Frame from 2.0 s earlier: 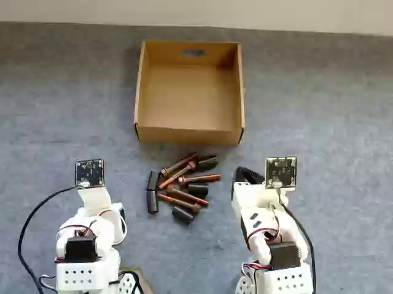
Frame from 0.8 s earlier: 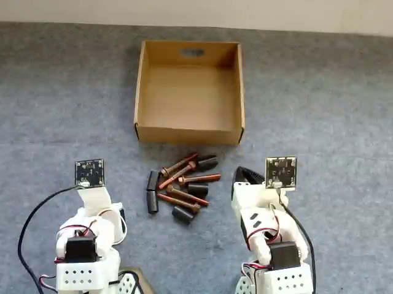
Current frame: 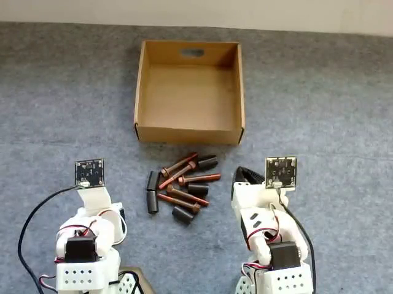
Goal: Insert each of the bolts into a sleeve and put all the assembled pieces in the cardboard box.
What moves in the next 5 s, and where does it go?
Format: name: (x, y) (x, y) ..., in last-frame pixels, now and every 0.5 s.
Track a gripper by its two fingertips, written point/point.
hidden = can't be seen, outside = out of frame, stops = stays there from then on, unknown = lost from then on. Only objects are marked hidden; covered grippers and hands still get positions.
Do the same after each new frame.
copper bolt: (179, 165) (179, 165) (179, 165) (179, 165) (179, 165) (179, 165) (179, 165) (179, 165) (179, 165) (179, 165) (173, 154)
copper bolt: (177, 175) (177, 175) (177, 175) (177, 175) (177, 175) (177, 175) (177, 175) (177, 175) (177, 175) (177, 175) (171, 168)
right gripper: (237, 170)/(241, 168) (237, 170)/(241, 168) (227, 171)/(231, 170) (230, 186)/(233, 184) (230, 188)/(234, 186) (232, 191)/(235, 190) (236, 196)/(241, 194) (229, 194)/(241, 190) (219, 176)/(236, 169) (200, 190)/(213, 179) (192, 184)/(202, 175)

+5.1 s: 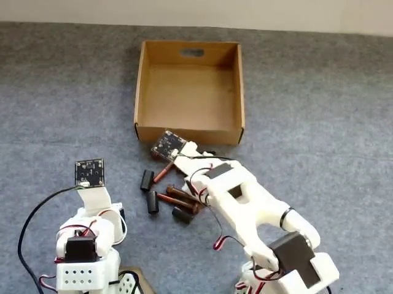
left gripper: (101, 211)/(106, 211) (101, 211)/(106, 211) (101, 211)/(106, 211) (101, 211)/(106, 211) (101, 209)/(106, 209) (99, 199)/(104, 199) (87, 161)/(93, 162) (102, 146)/(112, 146) (138, 147)/(154, 148) (142, 149)/(157, 150) (145, 151)/(160, 151)
right gripper: (192, 182)/(200, 173) (205, 185)/(214, 177) (242, 185)/(253, 179) (243, 187)/(254, 182) (245, 183)/(256, 178) (242, 178)/(253, 173) (229, 173)/(242, 169) (230, 175)/(242, 172) stops

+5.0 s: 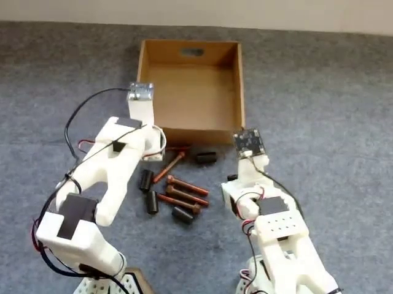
left gripper: (145, 151)/(160, 151) (144, 153)/(157, 152) (143, 157)/(156, 152) (141, 160)/(155, 153) (142, 158)/(156, 148) (143, 155)/(155, 145) (138, 153)/(151, 145) (130, 150)/(144, 145) (131, 148)/(147, 147) (134, 150)/(151, 150) (136, 148)/(152, 147)

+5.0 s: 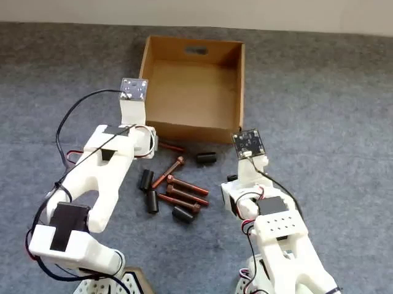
copper bolt: (164, 145) (158, 150) (157, 151) (158, 150) (160, 147) (159, 147) (159, 148) (147, 155) (134, 147) (111, 175) (113, 182)
left gripper: (136, 148)/(152, 147) (139, 151)/(149, 150) (131, 150)/(141, 151) (142, 159)/(160, 150) (146, 157)/(162, 143) (144, 154)/(159, 140) (140, 150)/(154, 137) (139, 145)/(148, 141) (128, 134)/(137, 131) (108, 161)/(117, 162) (111, 169)/(120, 171)

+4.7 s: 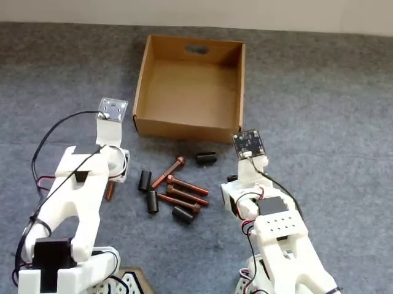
copper bolt: (113, 181) (113, 182) (113, 182) (114, 170) (127, 113) (137, 83) (159, 79) (175, 89) (191, 99) (197, 99) (198, 102)
black sleeve: (236, 178) (236, 178) (236, 178) (236, 177) (233, 165) (209, 134) (202, 127) (204, 132) (204, 133) (203, 135) hidden
left gripper: (111, 168)/(120, 170) (111, 170)/(120, 171) (112, 170)/(121, 172) (112, 159)/(121, 160) (123, 105)/(134, 107) (131, 75)/(144, 76) (153, 71)/(167, 72) (169, 81)/(183, 82) (185, 91)/(200, 93) (192, 91)/(206, 93) (192, 94)/(206, 96)
right gripper: (230, 178)/(243, 175) (230, 178)/(243, 175) (230, 178)/(243, 175) (230, 177)/(242, 173) (228, 164)/(241, 160) (201, 134)/(216, 129) (194, 126)/(209, 122) (196, 131)/(211, 127) (196, 132)/(211, 127) (194, 134)/(209, 130) (194, 136)/(208, 132)

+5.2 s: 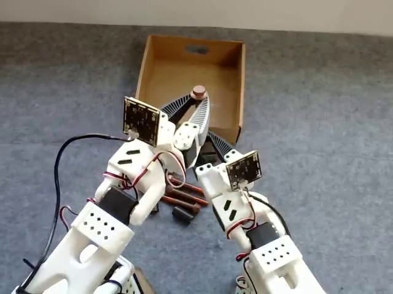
copper bolt: (198, 104) (200, 105) (201, 105) (203, 106) (203, 106) (203, 107) (203, 109) (203, 112) (206, 111) (205, 110) (201, 115)
left gripper: (192, 96)/(206, 98) (194, 97)/(208, 99) (195, 97)/(209, 99) (196, 98)/(211, 101) (196, 98)/(211, 101) (197, 99)/(211, 102) (197, 102)/(211, 105) (198, 104)/(211, 107) (202, 102)/(215, 105) (201, 102)/(214, 105) (195, 107)/(209, 110)

